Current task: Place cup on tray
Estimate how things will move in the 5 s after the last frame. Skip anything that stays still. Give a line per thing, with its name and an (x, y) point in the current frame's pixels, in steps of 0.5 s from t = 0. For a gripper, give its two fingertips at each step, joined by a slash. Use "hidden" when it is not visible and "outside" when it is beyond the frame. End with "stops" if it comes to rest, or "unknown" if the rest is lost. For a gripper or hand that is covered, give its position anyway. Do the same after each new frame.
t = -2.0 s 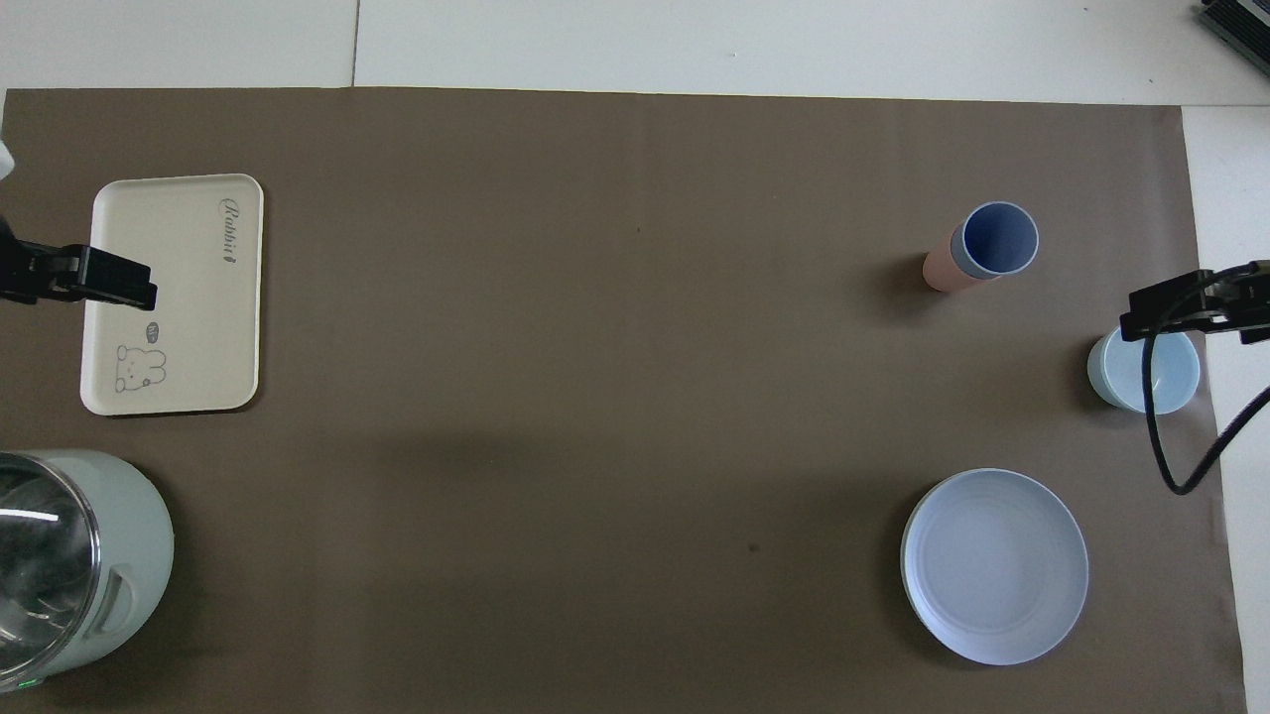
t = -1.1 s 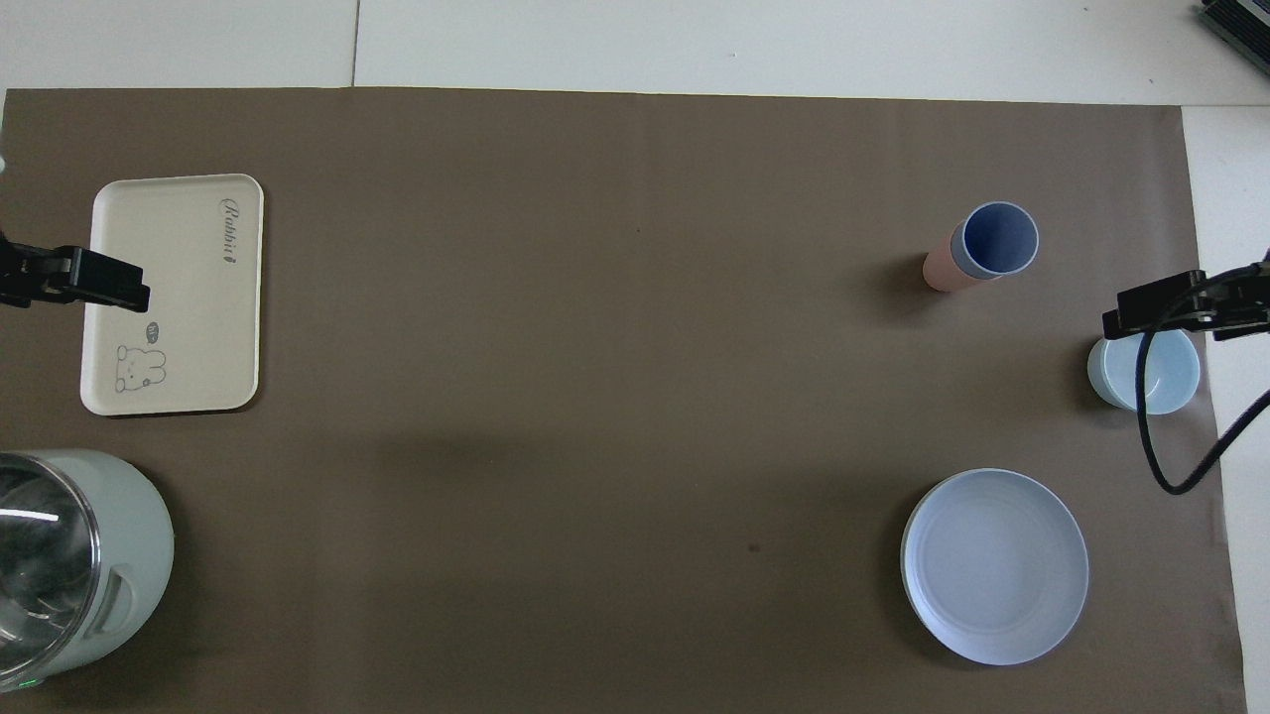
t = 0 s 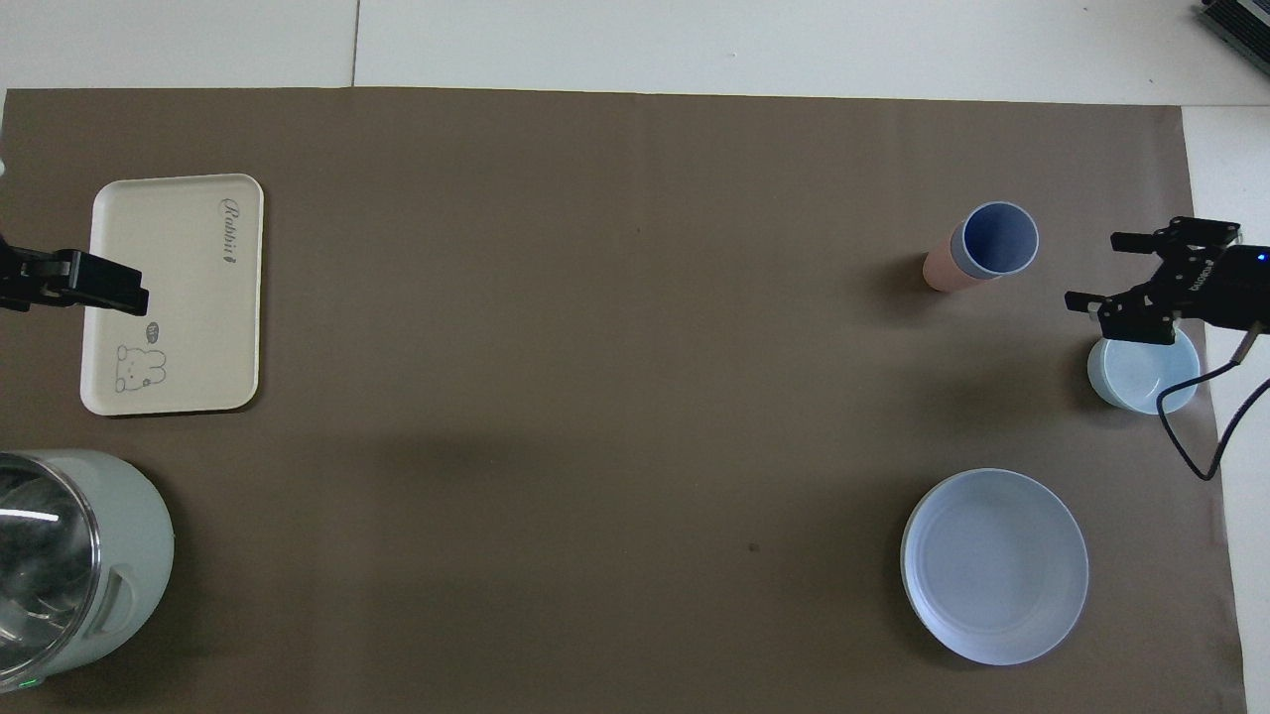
blue cup: (986, 246) (986, 246) (986, 246) (986, 246) (986, 245) (987, 244) (988, 242) (996, 234) (1009, 220) (950, 227) (864, 251)
pink cup: (964, 256) (964, 256) (964, 256) (964, 256) (964, 256) (964, 255) (964, 254) (975, 251) (993, 246) (953, 257) (887, 284)
robot's left gripper: (135, 301)/(23, 298) (134, 301)/(23, 298) (134, 301)/(23, 298) (134, 301)/(23, 298) (134, 301)/(23, 298) (134, 301)/(23, 298) (134, 301)/(23, 298) (135, 315)/(24, 313) (134, 320)/(22, 317) (138, 321)/(30, 320) (334, 293)/(260, 324)
robot's right gripper: (1113, 242)/(1069, 296) (1065, 237)/(1028, 290) (1027, 243)/(994, 296) (1000, 234)/(966, 285) (986, 226)/(951, 277) (984, 222)/(948, 273) (974, 223)/(943, 267) (981, 218)/(949, 262) (1016, 202)/(980, 249) (971, 212)/(928, 268) (864, 244)/(819, 308)

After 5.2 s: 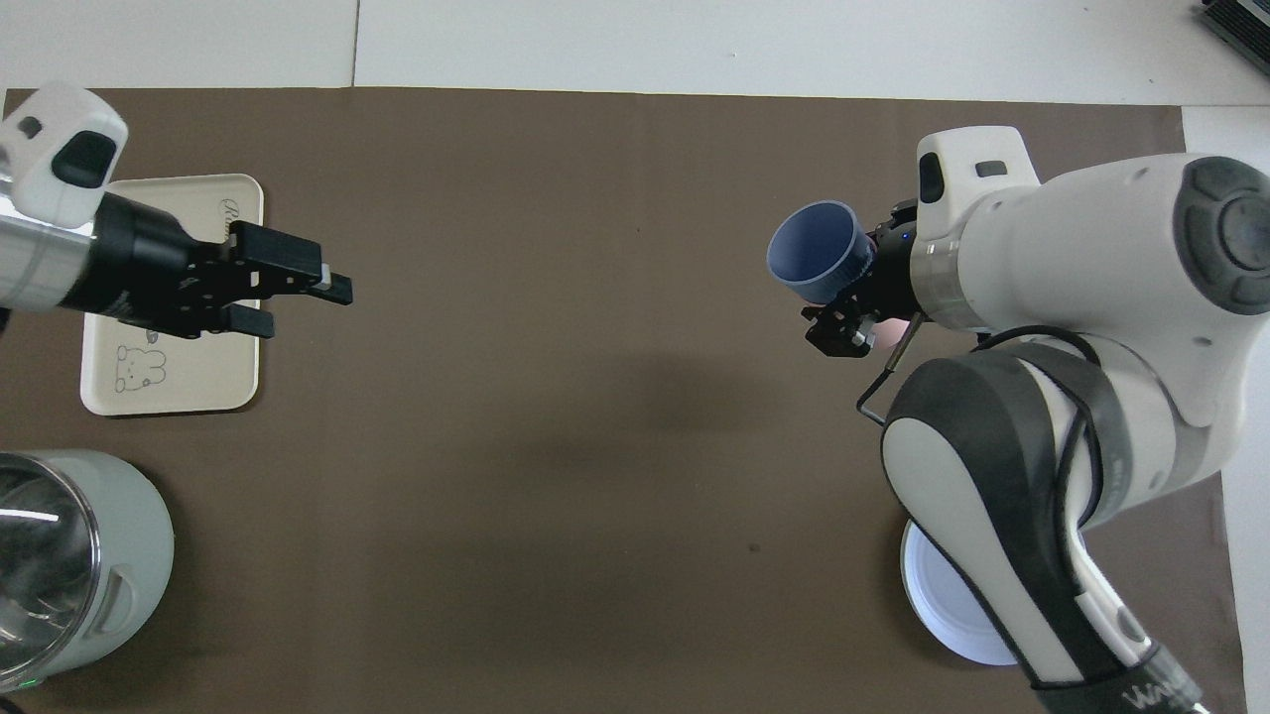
blue cup: (833, 264) (772, 271) (752, 268) (753, 266) (736, 249) (611, 206) (353, 168) (152, 184) (135, 228) (117, 273) (125, 277)
pink cup: (863, 298) (816, 306) (802, 303) (802, 302) (800, 297) (795, 281) (805, 247) (837, 200) (896, 195) (956, 190) (961, 206)
robot's left gripper: (488, 259)/(423, 310) (640, 226)/(589, 291) (725, 269)/(676, 322) (718, 277)/(710, 286) (712, 269)/(707, 275) (571, 207)/(566, 212) (305, 171)/(299, 176) (55, 222)/(49, 225) (66, 273)/(60, 276) (78, 280)/(73, 283) (96, 257)/(44, 282)
robot's right gripper: (835, 256)/(791, 323) (793, 247)/(751, 318) (792, 243)/(749, 314) (792, 243)/(749, 314) (795, 240)/(752, 311) (789, 239)/(747, 309) (809, 202)/(763, 271) (879, 145)/(830, 204) (966, 144)/(926, 196) (960, 162)/(919, 207) (973, 178)/(935, 221)

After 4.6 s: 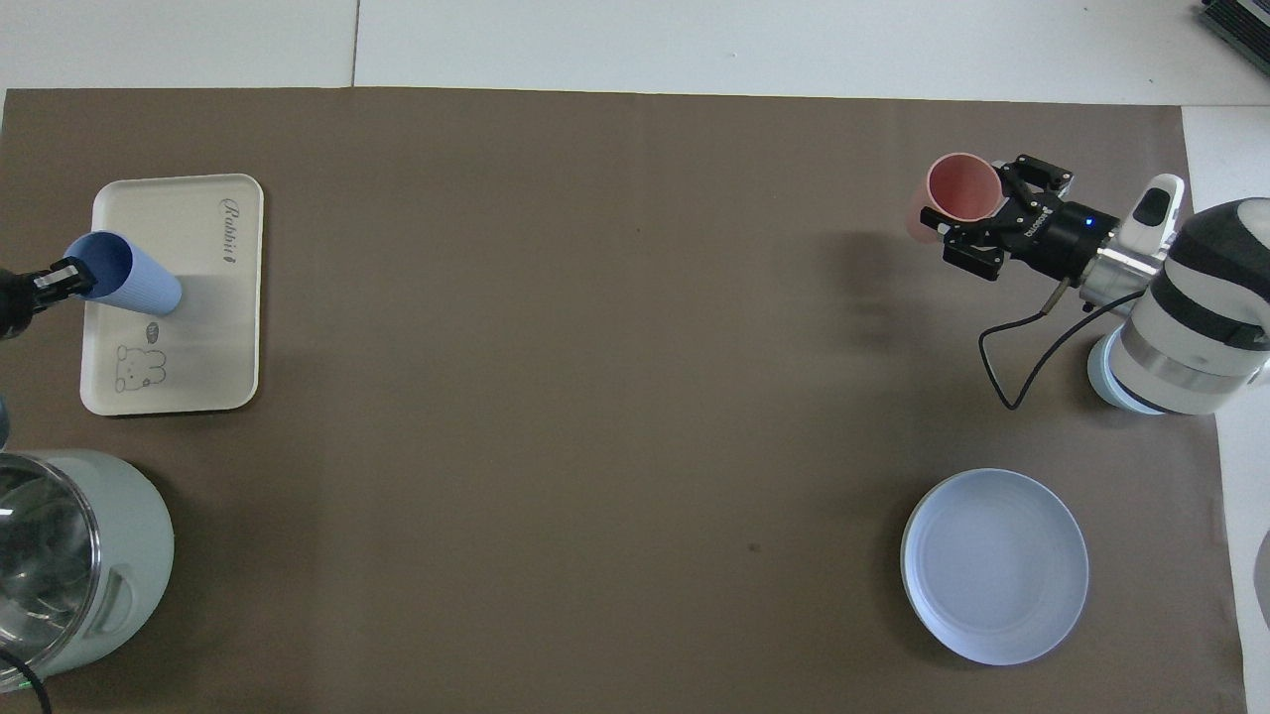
robot's left gripper: (81, 279)/(74, 283) (93, 247)/(31, 276) (160, 224)/(69, 236) (92, 290)/outside (57, 343)/outside (114, 353)/outside (175, 352)/(63, 352) (195, 352)/(85, 350) (201, 353)/(92, 350) (165, 350)/(59, 352) (146, 344)/(38, 346)
robot's right gripper: (961, 166)/(921, 211) (971, 179)/(934, 222) (966, 184)/(929, 227) (962, 185)/(924, 229) (968, 183)/(925, 232) (985, 165)/(939, 217) (1024, 159)/(979, 214) (1063, 183)/(1007, 238) (1078, 258)/(995, 288) (1132, 312)/(1034, 323) (1213, 322)/(1102, 335)

